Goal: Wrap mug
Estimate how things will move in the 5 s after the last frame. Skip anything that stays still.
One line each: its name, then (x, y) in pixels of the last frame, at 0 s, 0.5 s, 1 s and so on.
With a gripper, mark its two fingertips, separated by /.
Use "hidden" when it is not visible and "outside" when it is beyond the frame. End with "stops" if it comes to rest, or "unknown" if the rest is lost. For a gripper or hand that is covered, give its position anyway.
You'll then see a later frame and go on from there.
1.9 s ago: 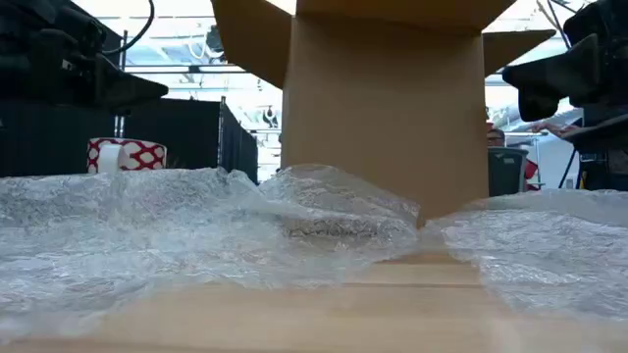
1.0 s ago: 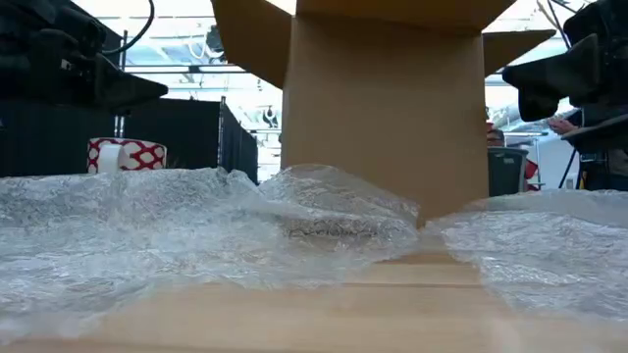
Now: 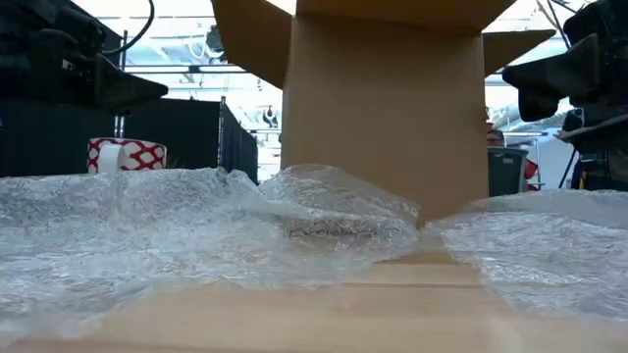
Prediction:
left gripper: (168, 89)/(128, 114) (168, 89)/(128, 114) (168, 89)/(128, 114) (168, 89)/(128, 114) (168, 89)/(128, 114) (167, 75)/(126, 113) (167, 22)/(129, 67) outside outside outside (78, 78)/(116, 102)
right gripper: (503, 75)/(525, 120) (503, 75)/(525, 120) (503, 75)/(525, 120) (503, 75)/(525, 120) (503, 75)/(525, 120) (504, 69)/(525, 118) (505, 39)/(526, 109) outside outside outside outside

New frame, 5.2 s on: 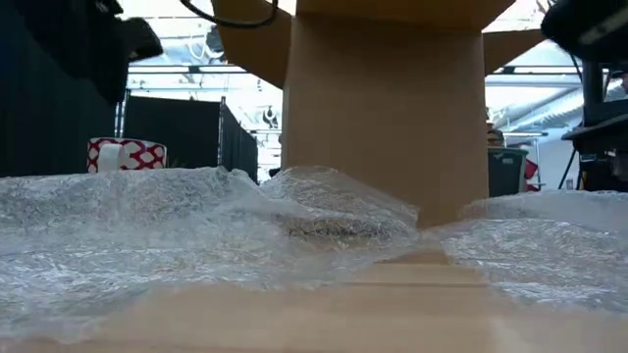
bubble wrap sheet: (182, 235) (186, 240) (144, 153) (130, 69) (165, 82) (183, 122) (186, 144) (186, 159) (186, 175) stops
bubble wrap sheet: (548, 248) (548, 248) (548, 248) (548, 248) (548, 248) (546, 249) (543, 250) (540, 251) (536, 252) (469, 259) (453, 247)
open cardboard box: (384, 116) (384, 116) (384, 116) (384, 116) (386, 116) (392, 117) stops
left gripper: (78, 78)/(116, 102) (58, 217)/(89, 200) outside outside (199, 29)/(204, 26) (210, 56)/(215, 53) (209, 76)/(215, 72) (194, 78)/(202, 73) (180, 79)/(188, 75) (299, 151)/(310, 129) (371, 269)/(380, 257)
right gripper: outside outside outside outside (603, 173)/(584, 169) (602, 171)/(581, 167) (596, 196)/(570, 190) (588, 238)/(555, 229) (581, 280)/(540, 268) (348, 185)/(333, 176) (465, 170)/(447, 165)

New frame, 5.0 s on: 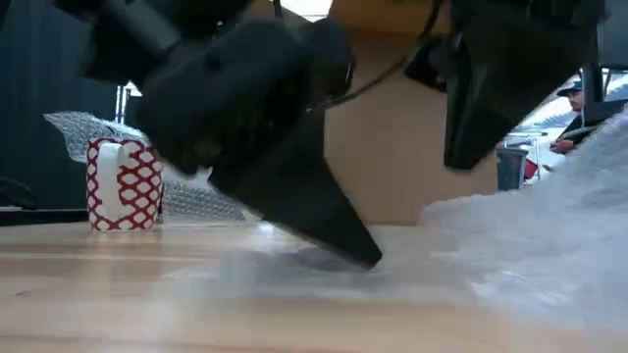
bubble wrap sheet: (453, 247) (378, 240) (338, 256) (329, 275) (325, 274) (318, 273) (316, 280) stops
left gripper: (371, 269)/(380, 257) (223, 264)/(233, 257) (173, 199)/(183, 193) (224, 156)/(236, 152) (182, 249)/(205, 243) (135, 225)/(157, 214) (133, 153)/(147, 144) (38, 229)/(73, 217) (52, 226)/(82, 212) (66, 222)/(91, 208) (69, 222)/(93, 207)
right gripper: (465, 170)/(447, 165) (530, 221)/(514, 216) outside (488, 131)/(478, 127) (441, 240)/(429, 236) outside (471, 70)/(458, 66) outside outside outside outside

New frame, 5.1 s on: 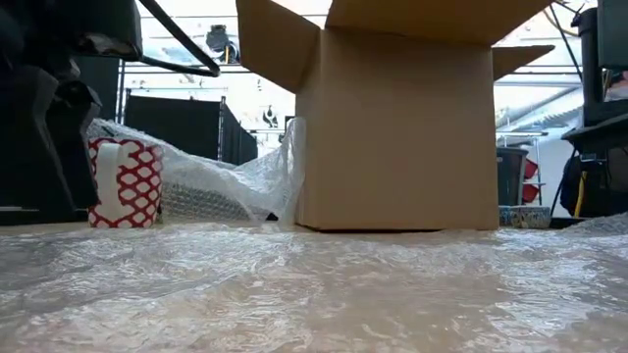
bubble wrap sheet: (316, 280) (316, 280) (316, 280) (316, 280) (316, 280) (316, 280) (316, 280) (317, 280) (318, 279) (336, 267) (379, 236)
orange swirl-patterned mug: hidden hidden hidden (417, 78) (378, 157) (367, 162) stops
left gripper: (69, 222)/(93, 207) (69, 222)/(93, 207) (80, 221)/(104, 204) (95, 217)/(116, 202) (95, 217)/(116, 202) (90, 198)/(111, 190) (89, 169)/(111, 171) (99, 169)/(119, 171) (113, 169)/(130, 171) (147, 162)/(159, 164) (205, 141)/(214, 141)
right gripper: outside outside outside outside (389, 110)/(379, 106) (402, 86)/(373, 82) outside outside outside outside outside

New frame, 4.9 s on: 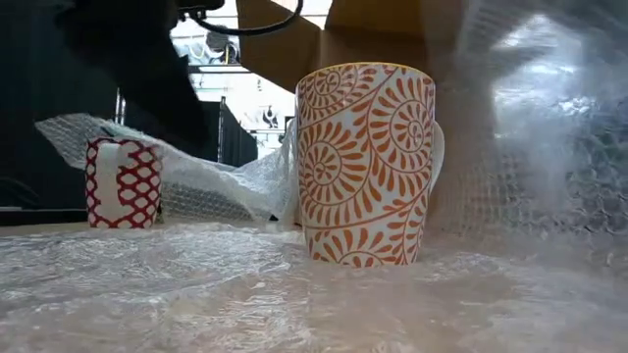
bubble wrap sheet: (378, 237) (383, 230) (379, 229) (375, 227) (373, 229) (368, 233) (361, 237) (361, 233) (361, 230) (358, 233) (349, 238)
left gripper: (194, 149)/(206, 143) (250, 111)/(246, 133) (277, 99)/(272, 127) (303, 87)/(297, 120) (319, 83)/(310, 116) (322, 80)/(312, 113) (326, 76)/(316, 110) (328, 80)/(315, 115) stops
right gripper: outside outside outside outside (439, 32)/(427, 25) (444, 57)/(434, 46) (409, 117)/(398, 91) (399, 117)/(387, 87) (393, 116)/(379, 83) (404, 110)/(382, 79) (380, 179)/(369, 133)

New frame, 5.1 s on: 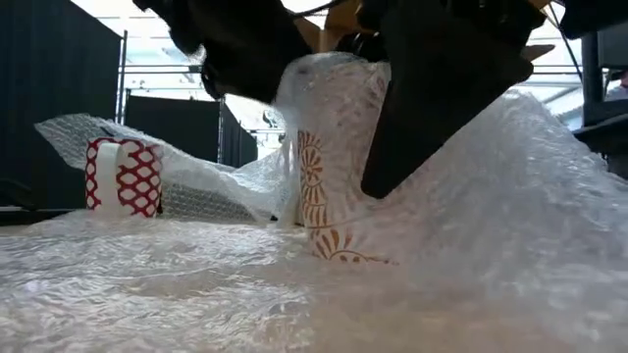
bubble wrap sheet: (347, 239) (353, 234) (359, 229) (365, 224) (358, 227) (351, 231) (343, 235) (355, 240) (366, 235) (365, 235) (358, 244)
orange swirl-patterned mug: (367, 161) (372, 160) (376, 160) (381, 159) (375, 159) (370, 159) (365, 159) (392, 162) (403, 165) stops
left gripper: (328, 80)/(310, 116) (332, 80)/(315, 116) (336, 80)/(319, 116) (339, 80)/(324, 117) (334, 80)/(318, 110) (329, 79)/(312, 103) (324, 78)/(306, 96) (360, 76)/(336, 100) (362, 80)/(341, 102) stops
right gripper: (373, 196)/(365, 147) (389, 136)/(381, 101) (406, 75)/(396, 56) (422, 15)/(412, 10) (417, 82)/(407, 62) (413, 149)/(402, 114) (408, 216)/(397, 167) (423, 160)/(407, 118) outside outside (441, 216)/(424, 169)

